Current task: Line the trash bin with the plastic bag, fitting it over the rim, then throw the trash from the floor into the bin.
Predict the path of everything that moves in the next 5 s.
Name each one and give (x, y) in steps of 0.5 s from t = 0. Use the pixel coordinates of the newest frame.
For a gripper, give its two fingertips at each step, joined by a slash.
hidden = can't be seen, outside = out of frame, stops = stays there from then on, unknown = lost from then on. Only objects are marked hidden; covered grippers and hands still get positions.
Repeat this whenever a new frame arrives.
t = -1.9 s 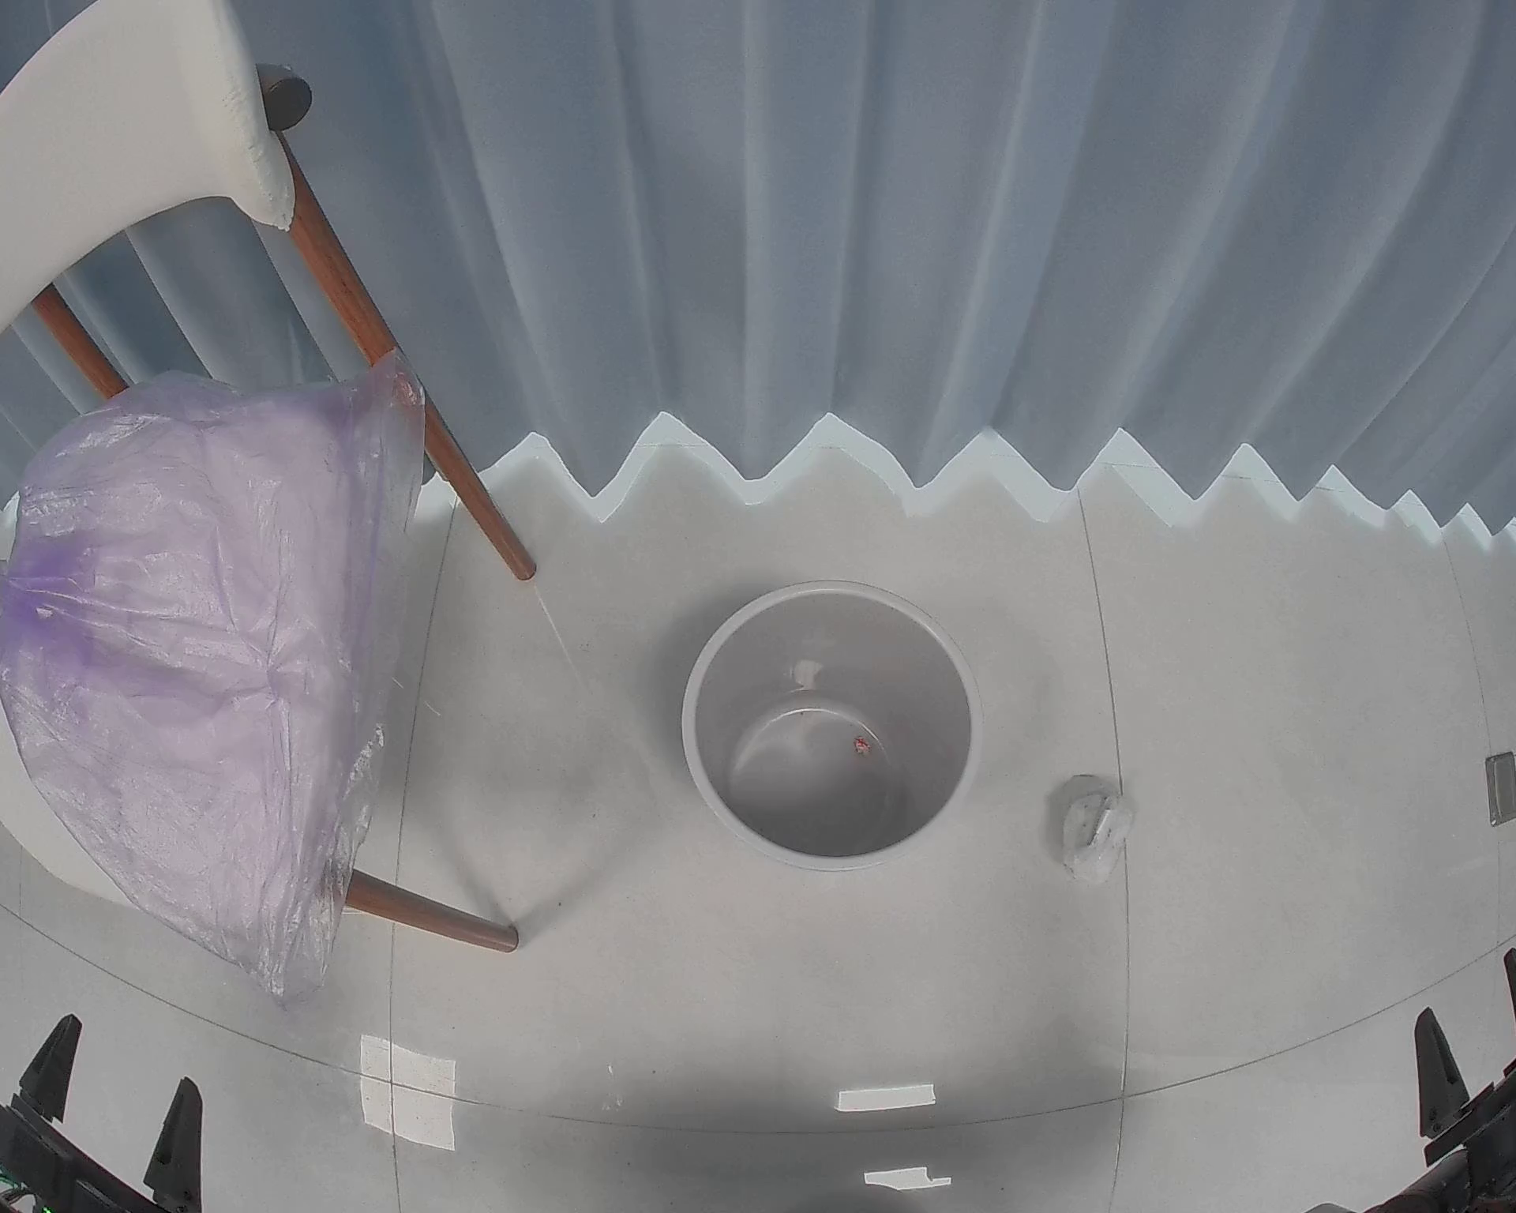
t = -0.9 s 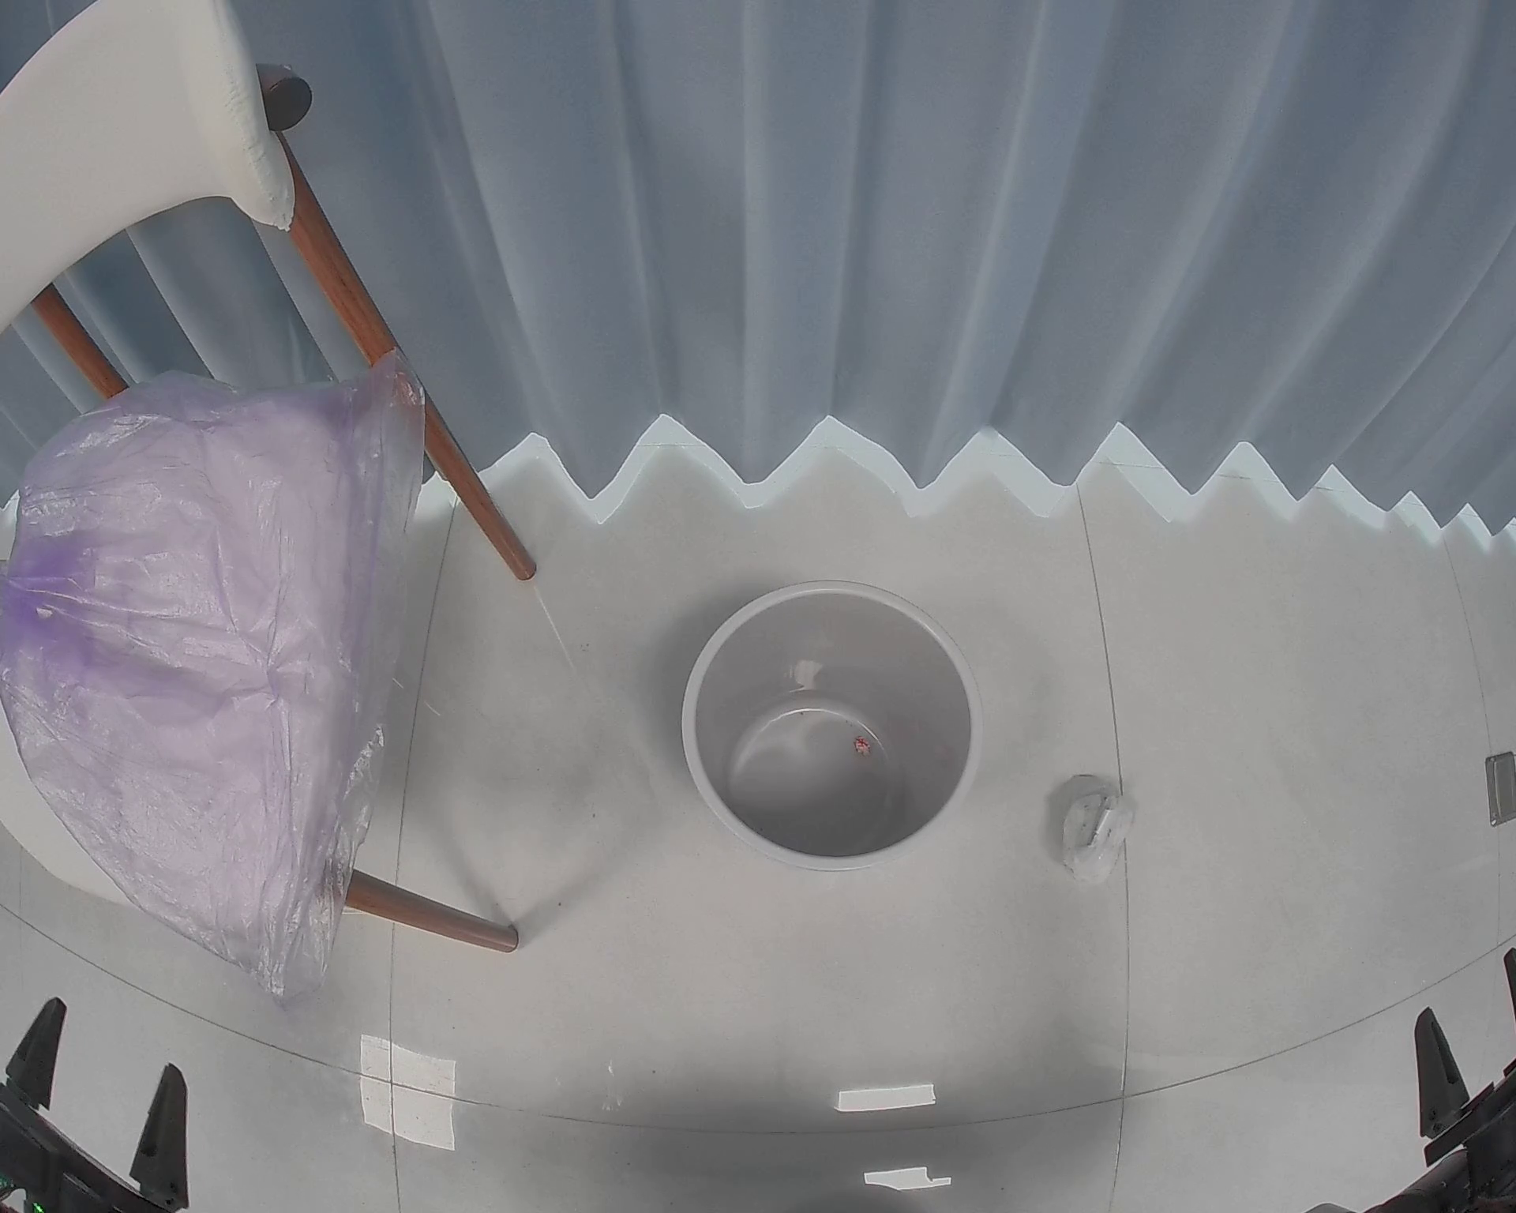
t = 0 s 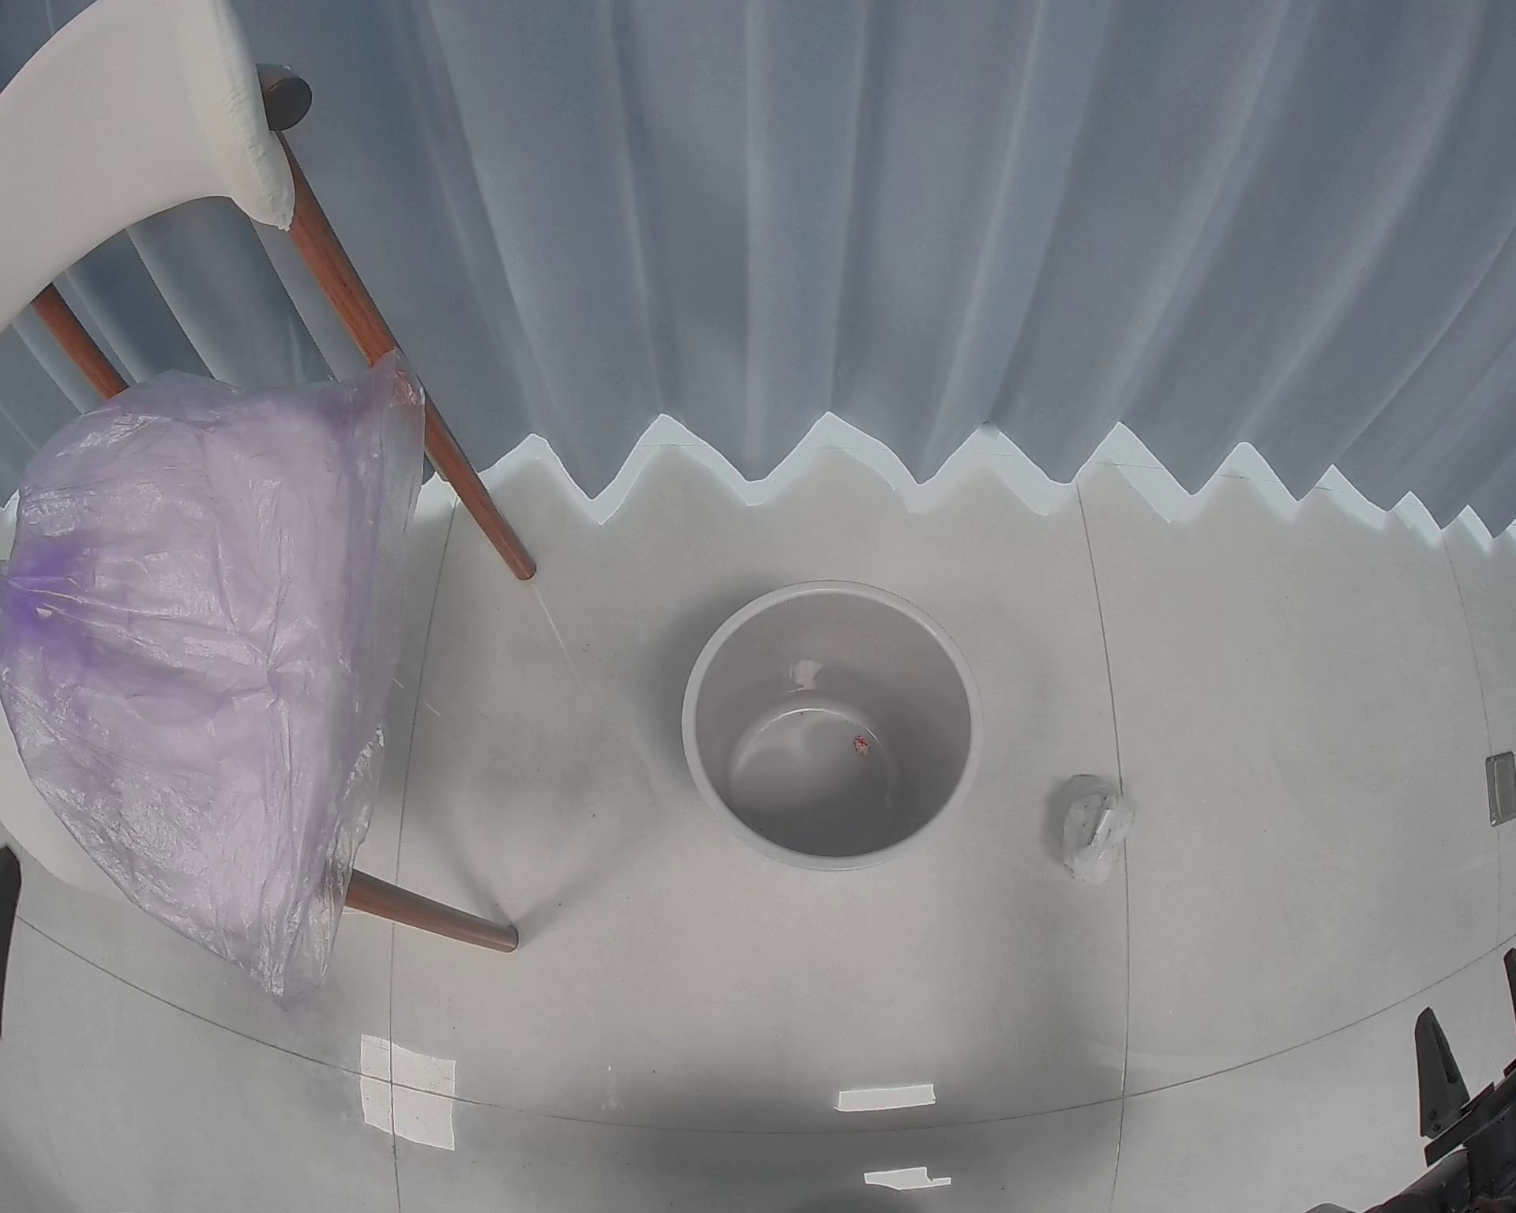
purple plastic bag: (208, 659) (208, 659) (208, 659) (208, 659) (208, 659) (208, 659) (204, 659) (200, 649) (235, 633) (367, 590) (588, 429)
robot's left gripper: outside/(8, 854) (61, 637)/(175, 730) (191, 513)/(312, 608) (250, 496)/(373, 581) (293, 495)/(412, 574) (286, 537)/(401, 617) (313, 583)/(321, 588) (251, 526)/(259, 530) (271, 433)/(279, 436) (422, 291)/(432, 292) (676, 57)/(688, 55)

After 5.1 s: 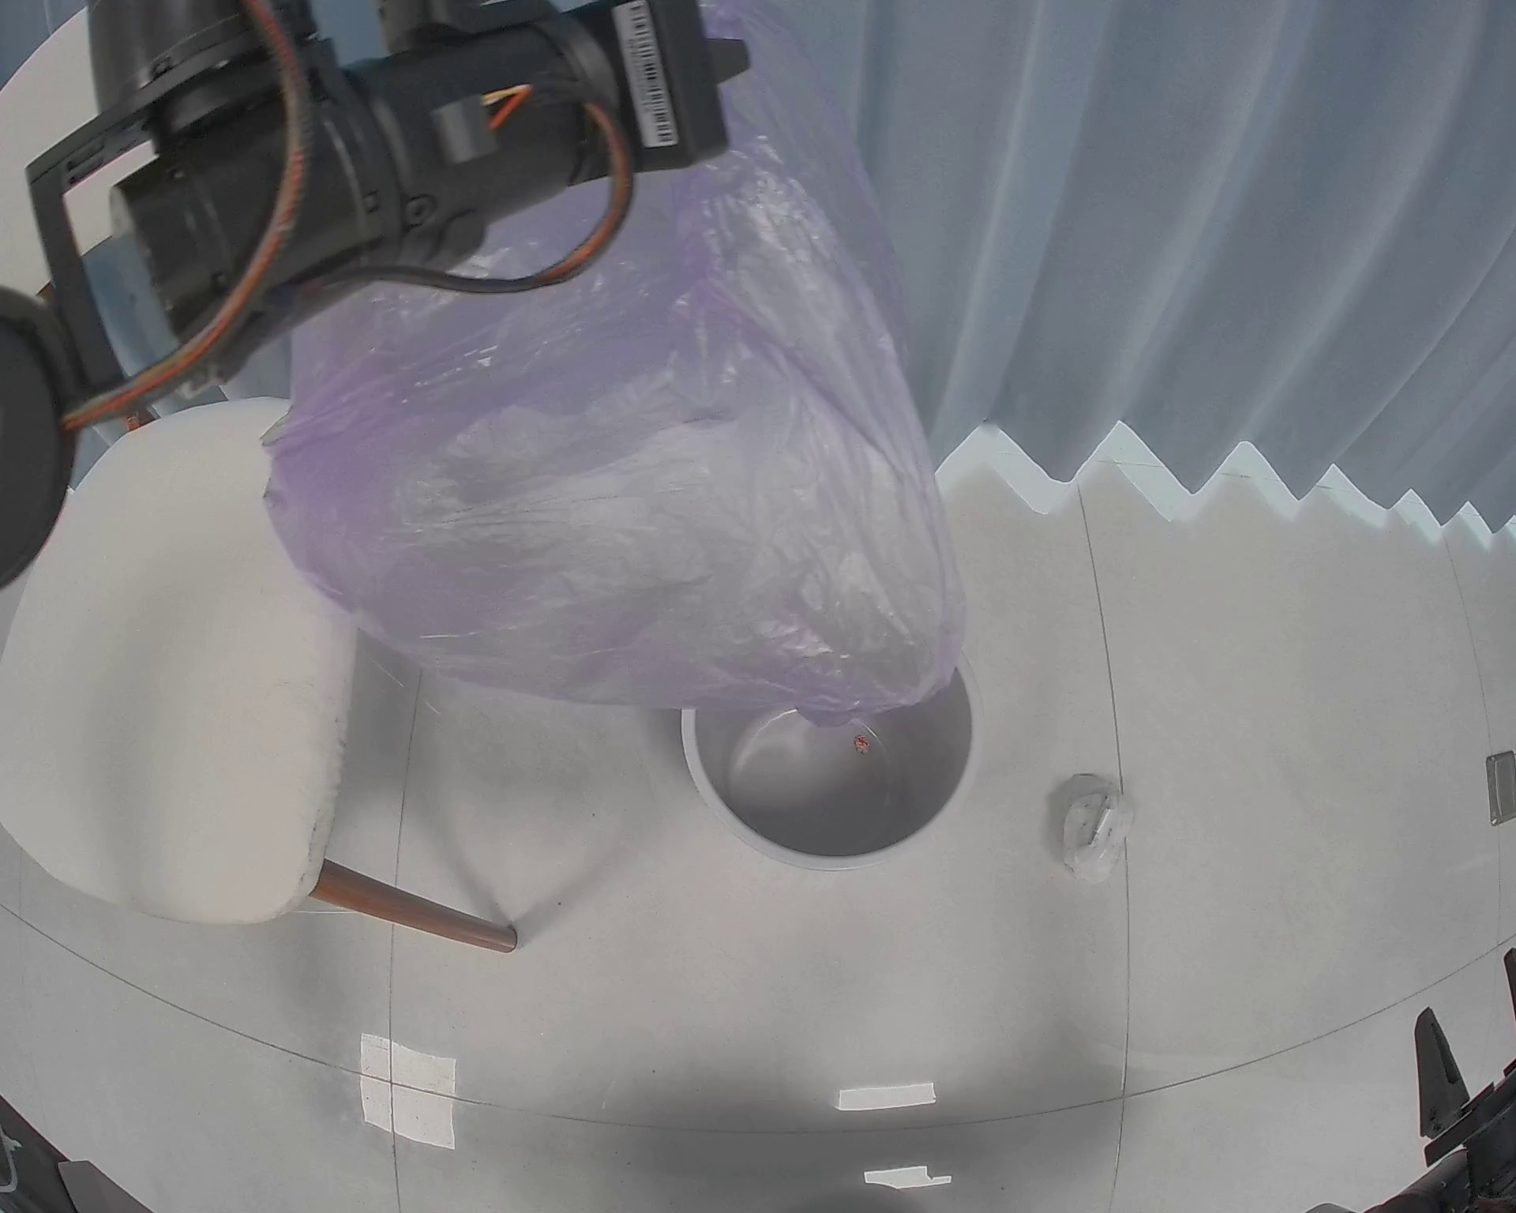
purple plastic bag: (635, 391) (843, 374) (1001, 409) (1065, 473) (1014, 554) (919, 625) (927, 657) (947, 675) (943, 663) (947, 723) (910, 689)
robot's left gripper: (736, 52)/(748, 50) outside (993, 70)/(1007, 69) (971, 153)/(985, 153) (920, 223)/(934, 224) (937, 309)/(951, 310) (1030, 368)/(1044, 369) (1079, 451)/(1094, 453) (1063, 493)/(1078, 495) (1074, 628)/(1089, 630) (868, 548)/(881, 549)

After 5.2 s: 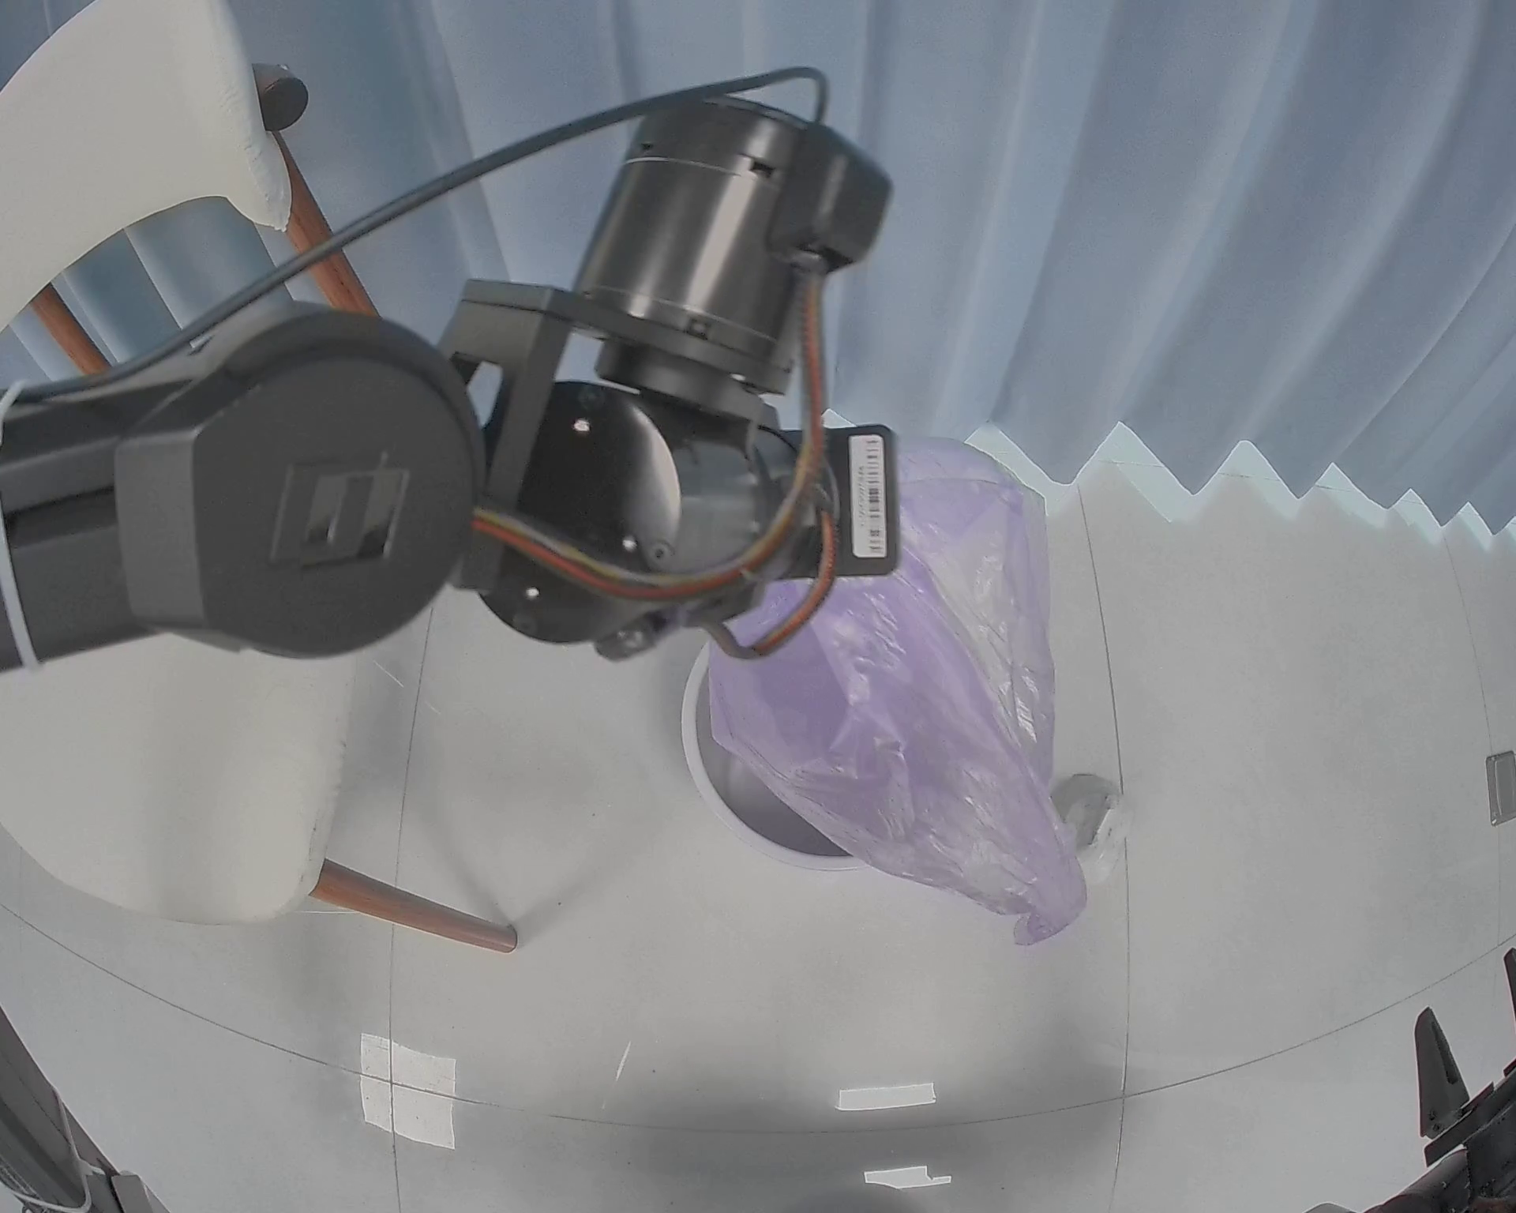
purple plastic bag: (895, 675) (873, 668) (850, 661) (841, 669) (841, 686) (841, 703) (831, 715) (824, 731) (824, 753) (819, 761) (813, 768)
robot's left gripper: (797, 503)/(810, 503) (779, 441)/(788, 438) (699, 361)/(707, 357) (723, 520)/(730, 520) (745, 539)/(753, 539) (768, 585)/(775, 587) (783, 641)/(790, 644) (800, 687)/(807, 690) (788, 672)/(795, 674) (692, 587)/(698, 588) (632, 560)/(637, 559)
robot's right gripper: (1427, 1015)/(1508, 961) (1427, 1015)/(1508, 961) (1427, 1015)/(1507, 961) (1428, 1015)/(1506, 958) outside (1302, 619)/(1331, 628) (956, 557)/(960, 558) (682, 557)/(686, 557) (721, 703)/(725, 700) (829, 711)/(834, 708) (842, 668)/(846, 665)

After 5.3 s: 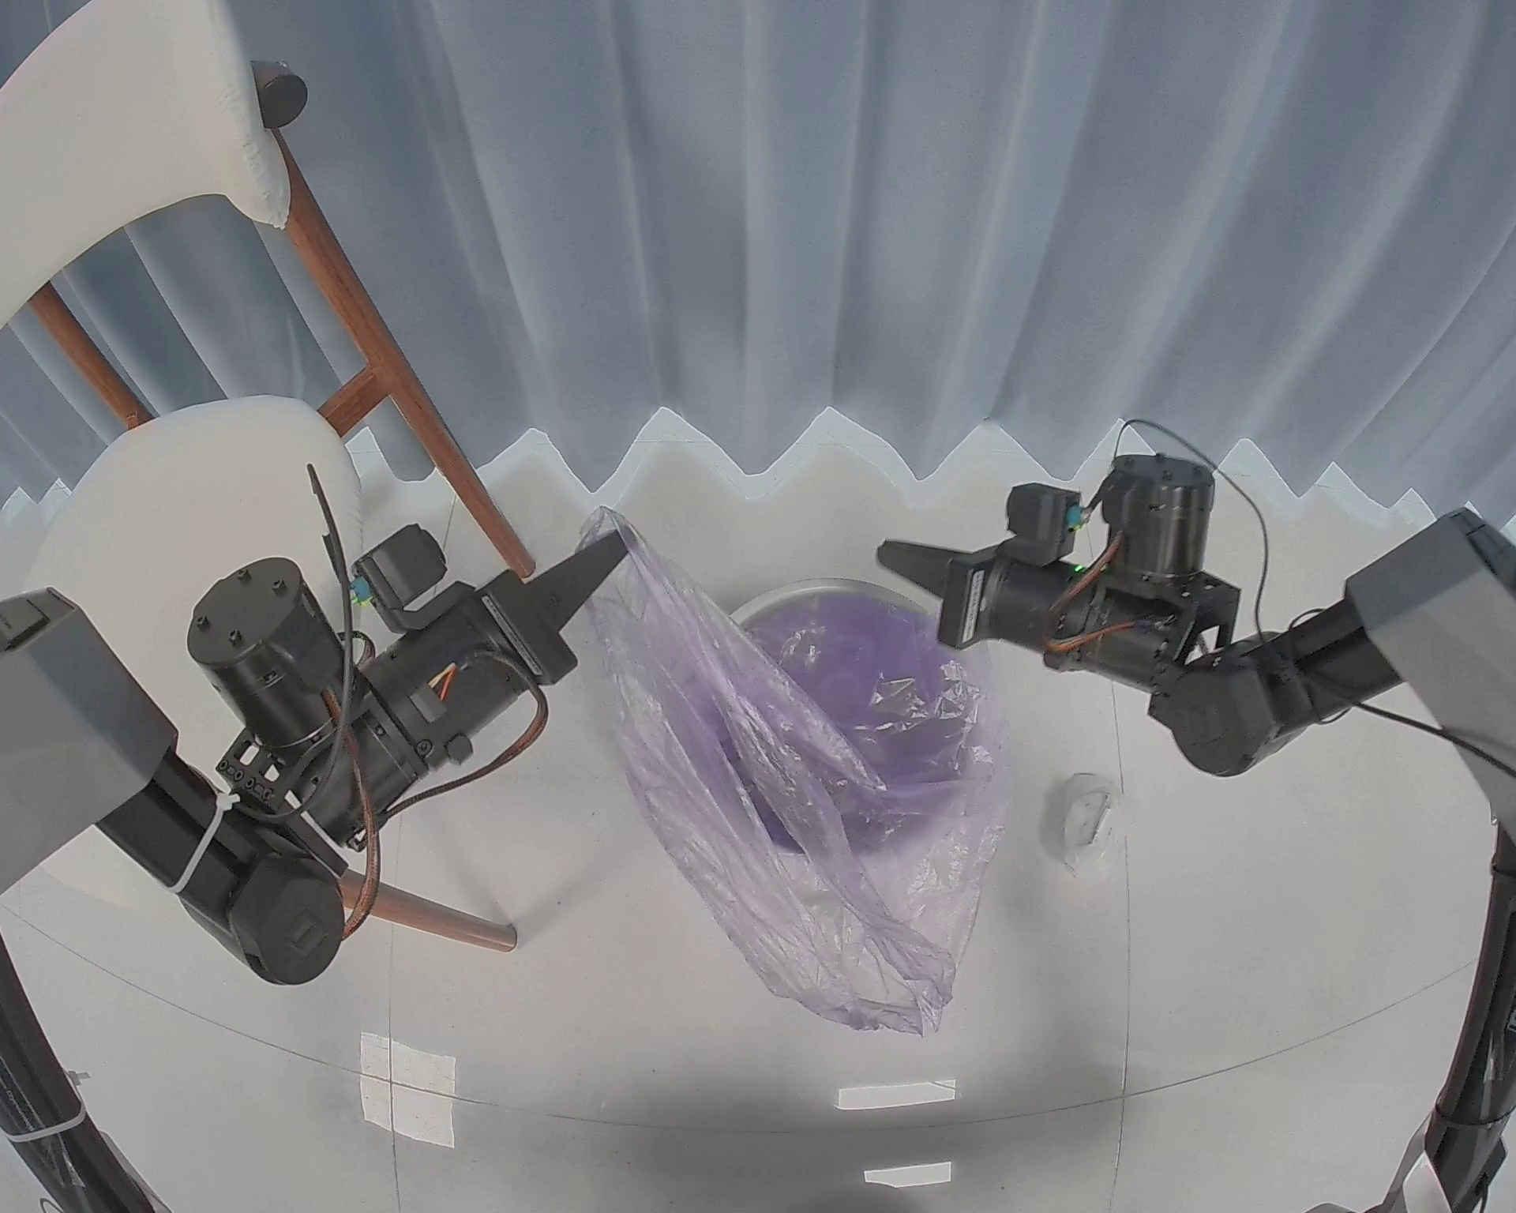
purple plastic bag: (810, 772) (806, 762) (801, 751) (804, 749) (802, 749) (797, 749) (779, 737) (773, 689) (770, 676) (765, 656) (737, 668)
robot's left gripper: (619, 535)/(624, 533) (610, 475)/(614, 472) (637, 458)/(642, 455) (650, 459)/(655, 456) (656, 462)/(661, 459) (658, 462)/(663, 459) (632, 457)/(637, 454) (613, 462)/(618, 459) (646, 481)/(651, 478) (620, 485)/(624, 482) (561, 498)/(566, 496)
robot's right gripper: (891, 558)/(896, 556) (1062, 641)/(1067, 638) (970, 844)/(1056, 748) (869, 937)/(971, 829) (781, 921)/(893, 823) (750, 877)/(833, 812) (846, 717)/(853, 713) (939, 527)/(946, 524) (919, 505)/(926, 502) (834, 410)/(913, 392) (930, 396)/(1027, 397)

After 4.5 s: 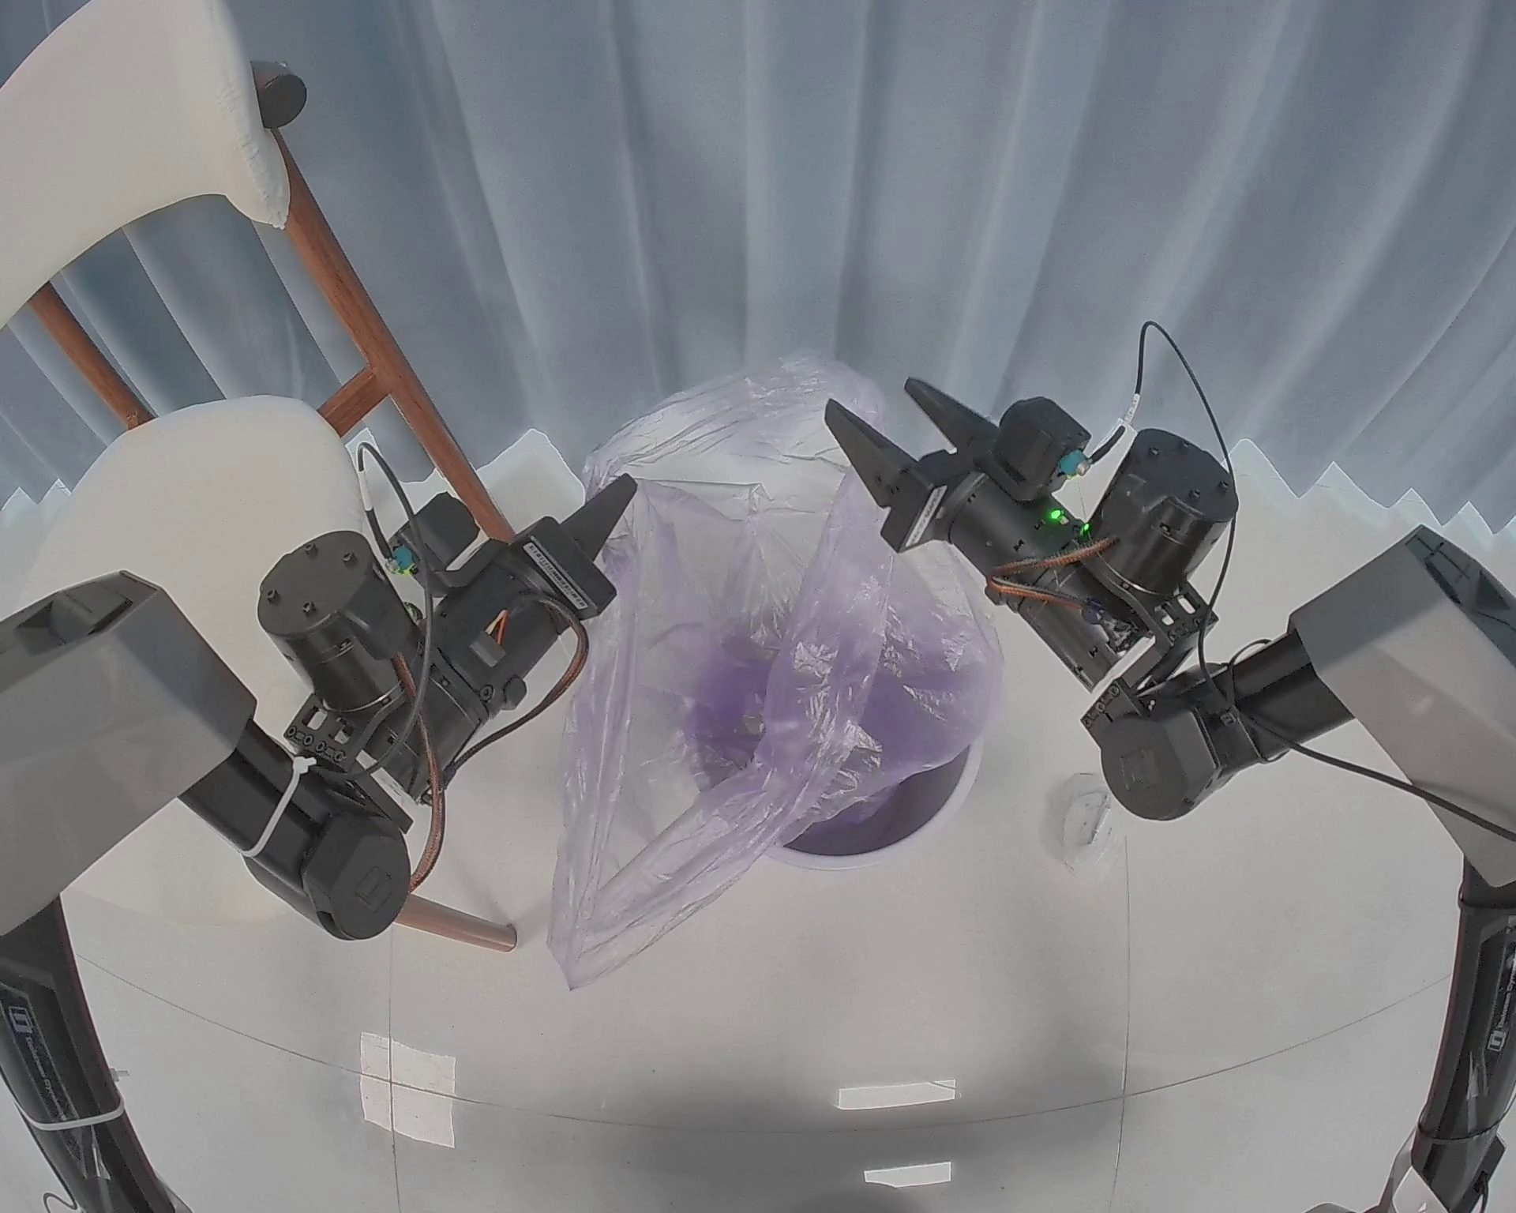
purple plastic bag: (765, 656) (737, 668) (732, 673) (730, 687) (708, 704) (690, 704) (706, 696) (732, 704) (738, 715) stops
robot's left gripper: (620, 485)/(624, 482) (561, 498)/(566, 496) (529, 496)/(534, 493) (540, 501)/(545, 498) (585, 516)/(589, 513) (619, 516)/(624, 514) (663, 525)/(668, 522) (690, 541)/(695, 539) (678, 525)/(683, 522) stops
robot's right gripper: (834, 410)/(913, 392) (930, 396)/(1027, 397) (1105, 556)/(1113, 553) (973, 698)/(979, 694) (849, 722)/(855, 719) (770, 703)/(776, 699) (826, 687)/(835, 681) (933, 643)/(1032, 613) (843, 684)/(937, 708) (785, 743)/(885, 758) (759, 733)/(835, 744)

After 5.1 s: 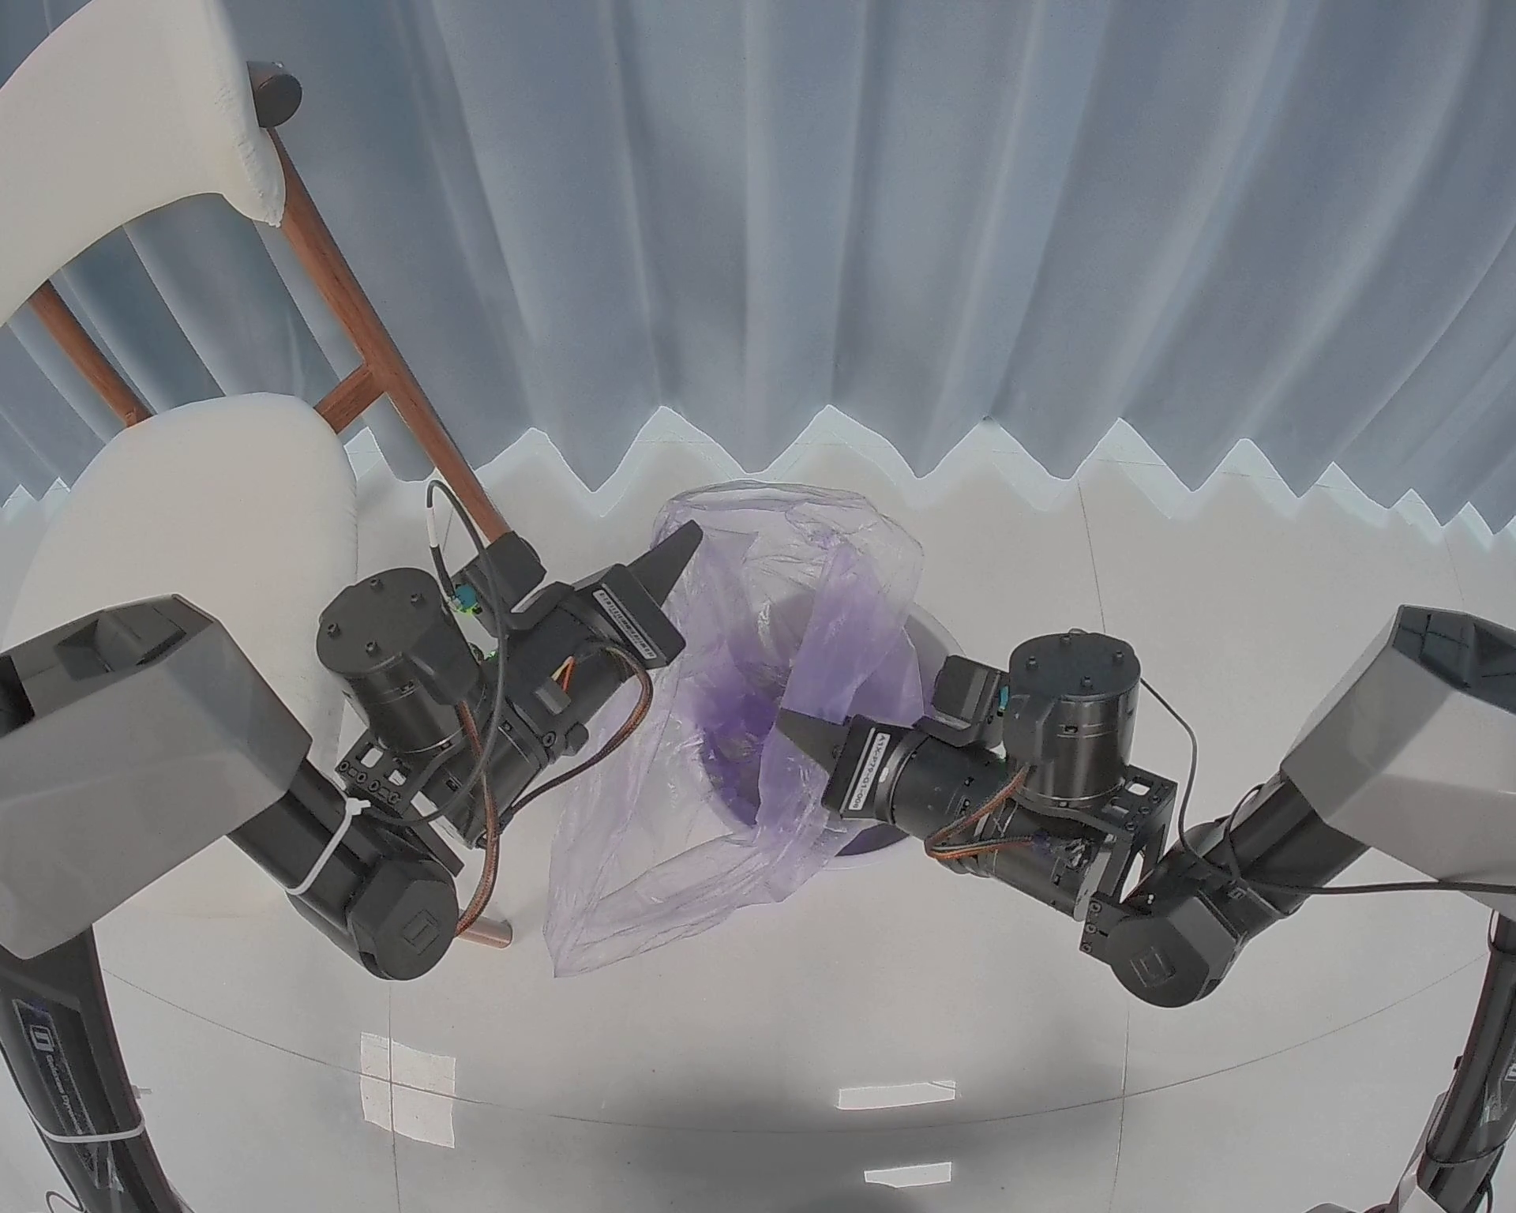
purple plastic bag: (744, 720) (801, 699) (831, 703) (838, 668) (851, 653) (853, 672) (845, 698) (840, 712) (837, 708) stops
robot's left gripper: (686, 531)/(691, 529) (671, 472)/(676, 470) (692, 533)/(698, 533) (691, 475)/(697, 475) (694, 456)/(700, 456) (685, 545)/(691, 544) (655, 623)/(660, 623) (642, 694)/(647, 694) (627, 733)/(632, 734) (552, 673)/(615, 673) (524, 714)/(617, 711)
robot's right gripper: (789, 720)/(824, 726) (951, 695)/(956, 697) (1005, 681)/(1010, 683) (1017, 638)/(1022, 640) (1048, 602)/(1052, 604) (1061, 646)/(1065, 648) (1039, 707)/(1043, 708) (1033, 751)/(1037, 751) (1028, 767)/(1033, 768) (991, 732)/(1063, 737) (1009, 691)/(1082, 708)

